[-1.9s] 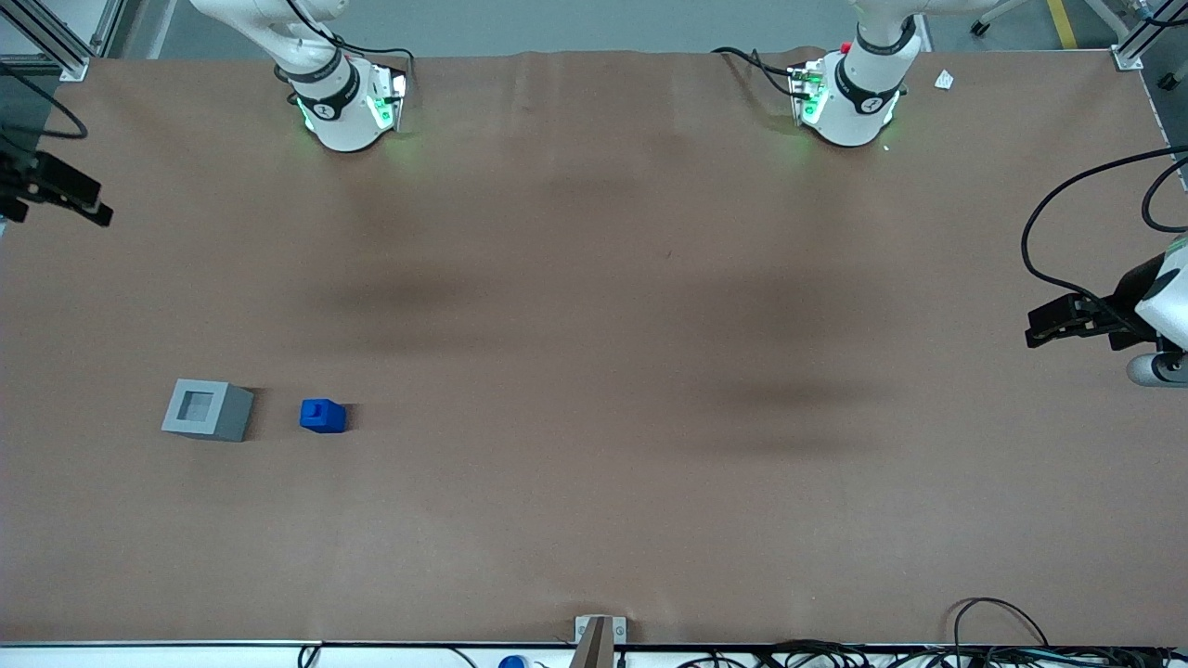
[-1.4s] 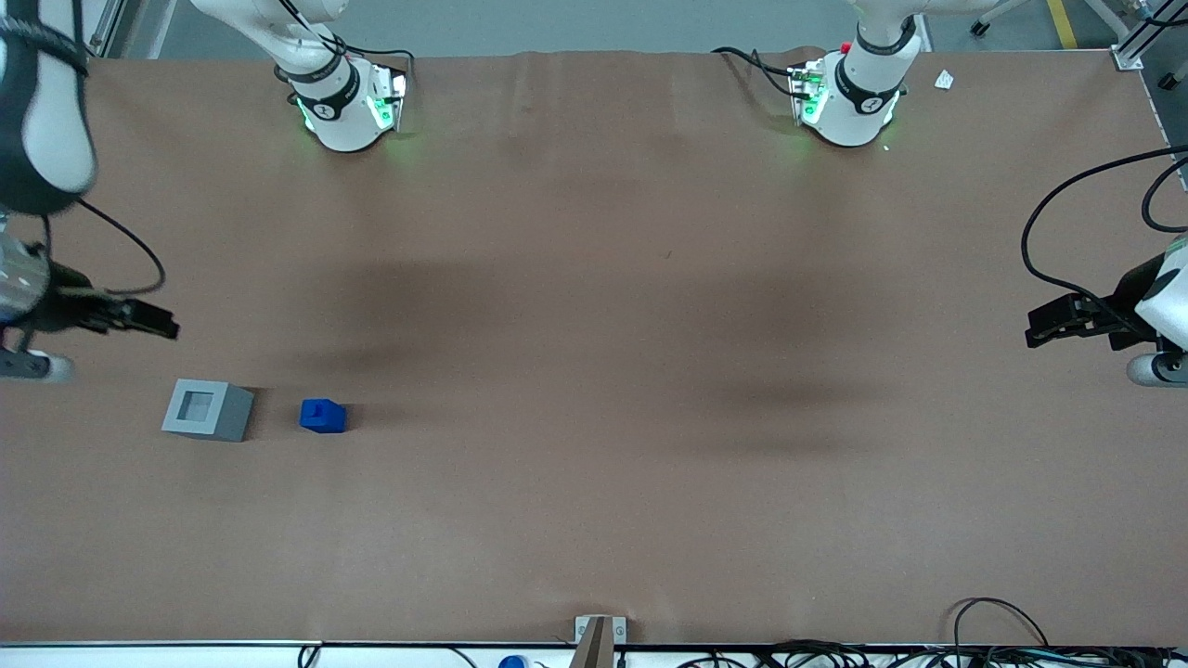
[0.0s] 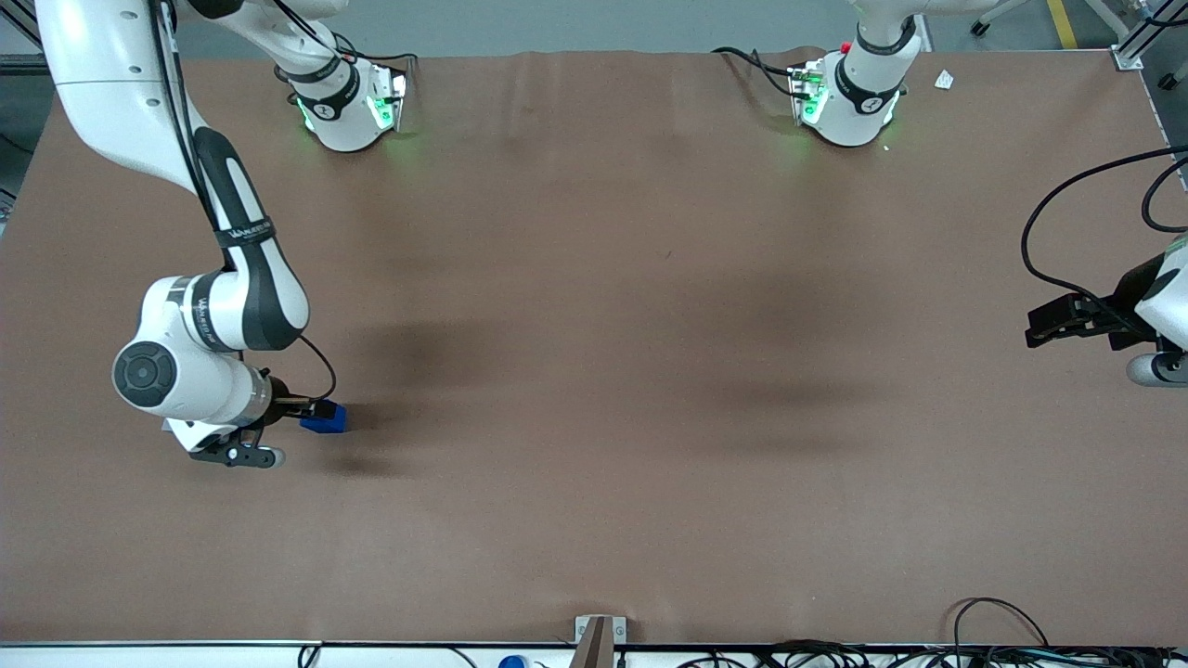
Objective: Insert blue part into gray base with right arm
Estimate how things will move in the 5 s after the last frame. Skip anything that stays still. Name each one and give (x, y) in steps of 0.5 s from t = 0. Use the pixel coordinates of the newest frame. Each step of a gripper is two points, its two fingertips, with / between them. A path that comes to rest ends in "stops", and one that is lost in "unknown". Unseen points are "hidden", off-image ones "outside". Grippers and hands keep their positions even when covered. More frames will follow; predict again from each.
blue part: (323, 416) (323, 416) (327, 416) (289, 420) (246, 412) (206, 400) (183, 398) (178, 401) stops
gripper: (283, 408)/(332, 414) (301, 408)/(350, 413) (315, 408)/(344, 411) (297, 411)/(324, 414) (225, 398)/(253, 403) (190, 388)/(218, 391) (168, 389)/(195, 391) stops

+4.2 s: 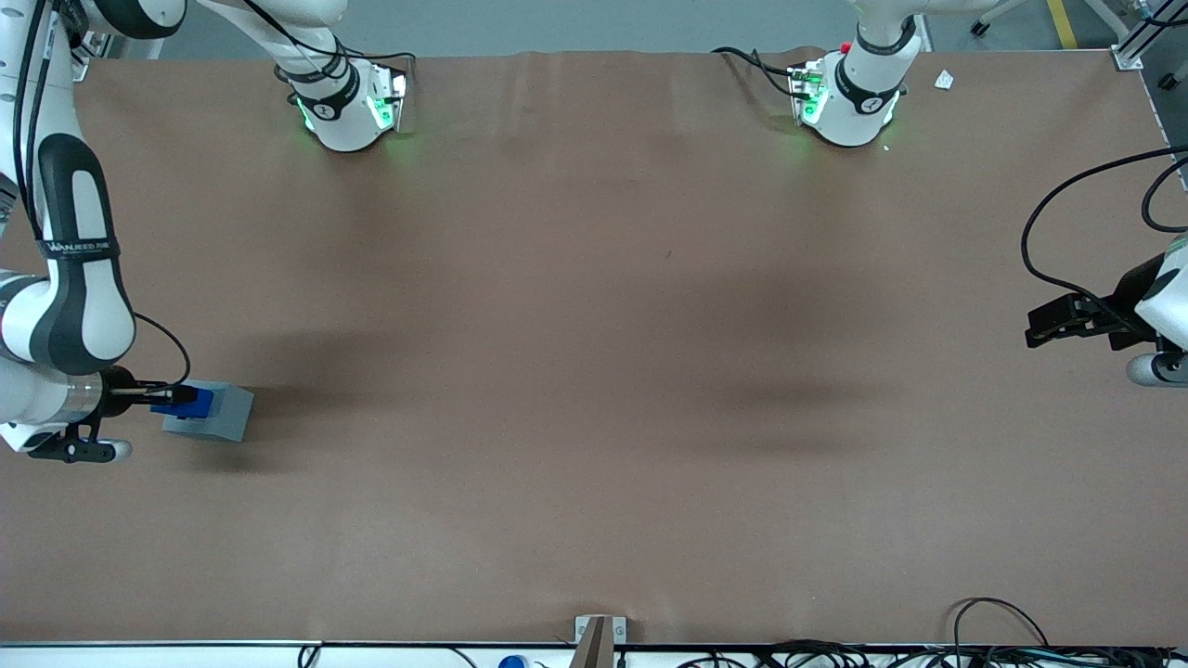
gripper: (169, 391)/(196, 393) (165, 392)/(192, 395) (172, 398)/(197, 401) (171, 400)/(197, 402) (169, 402)/(200, 405) (160, 404)/(208, 408) (154, 404)/(202, 409) (128, 396)/(178, 401) (77, 353)/(135, 356) (47, 280)/(114, 283) (60, 214)/(135, 219)

